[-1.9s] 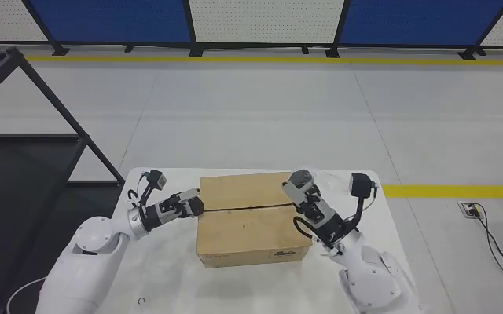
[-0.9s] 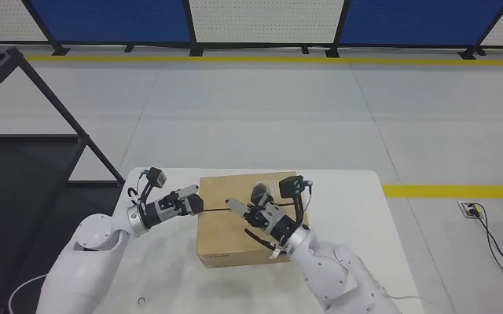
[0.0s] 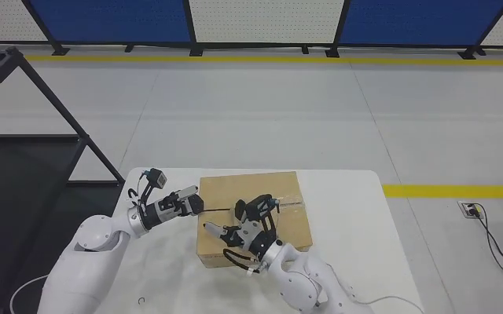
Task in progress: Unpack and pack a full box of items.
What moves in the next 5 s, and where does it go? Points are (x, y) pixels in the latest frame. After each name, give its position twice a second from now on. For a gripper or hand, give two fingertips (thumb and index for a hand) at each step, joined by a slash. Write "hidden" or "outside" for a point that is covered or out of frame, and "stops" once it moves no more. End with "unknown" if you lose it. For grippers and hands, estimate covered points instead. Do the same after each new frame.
clear packing tape strip: (267, 206) (266, 206) (251, 208) (248, 209) stops
robot's left gripper: (201, 203)/(195, 187) (201, 202)/(195, 186) (201, 202)/(195, 186) (201, 203)/(195, 188) (200, 203)/(195, 187) (199, 202)/(194, 186) (198, 204)/(193, 189) (193, 209)/(188, 194) (196, 213)/(195, 203) (198, 205)/(198, 205) (197, 202)/(197, 202)
robot's right gripper: (203, 227)/(238, 203) (202, 226)/(239, 199) (237, 216)/(265, 196) (270, 204)/(292, 196) (276, 192)/(293, 193) (270, 187)/(285, 195) (268, 187)/(283, 195) (268, 186)/(283, 195) (268, 185)/(283, 194) (270, 187)/(284, 196) (271, 189)/(285, 198)

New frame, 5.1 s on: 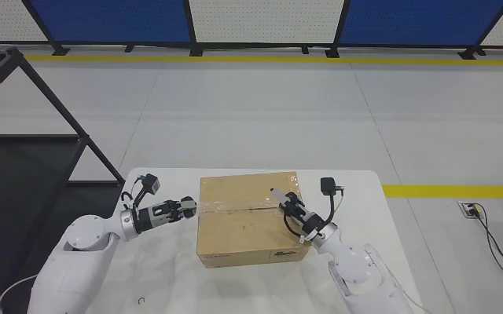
robot's left gripper: (197, 203)/(197, 203) (189, 209)/(188, 195) (194, 197)/(178, 180) (209, 207)/(204, 188) (195, 197)/(184, 177) (180, 189)/(163, 169) (174, 191)/(154, 172) (174, 192)/(155, 173) (180, 192)/(164, 172) (183, 192)/(168, 172) (184, 192)/(170, 173)
robot's right gripper: (271, 189)/(285, 198) (271, 188)/(284, 197) (273, 188)/(286, 197) (276, 191)/(286, 200) (272, 191)/(282, 201) (256, 194)/(264, 205) (207, 190)/(222, 210) (212, 181)/(224, 202) (254, 175)/(255, 198) (296, 170)/(290, 193) (318, 172)/(306, 195)

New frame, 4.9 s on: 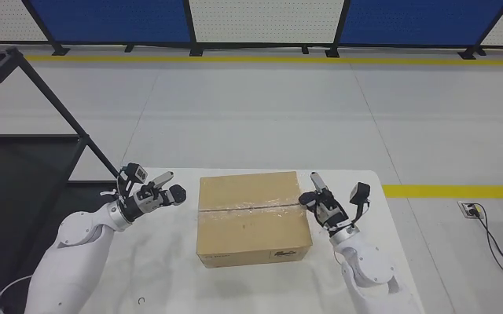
robot's left gripper: (184, 192)/(170, 172) (183, 193)/(168, 174) (177, 193)/(157, 176) (191, 211)/(178, 197) (195, 215)/(186, 198) (196, 214)/(188, 197) (188, 207)/(177, 189) (179, 205)/(163, 188) (183, 204)/(170, 186) (187, 201)/(175, 183) (183, 197)/(170, 179)
robot's right gripper: (314, 172)/(304, 195) (271, 185)/(272, 205) (230, 191)/(241, 210) (226, 187)/(236, 207) (229, 188)/(238, 208) (224, 191)/(235, 211) (211, 194)/(224, 212) (201, 185)/(215, 207) (240, 176)/(245, 200) (297, 170)/(289, 195) (352, 168)/(331, 191)

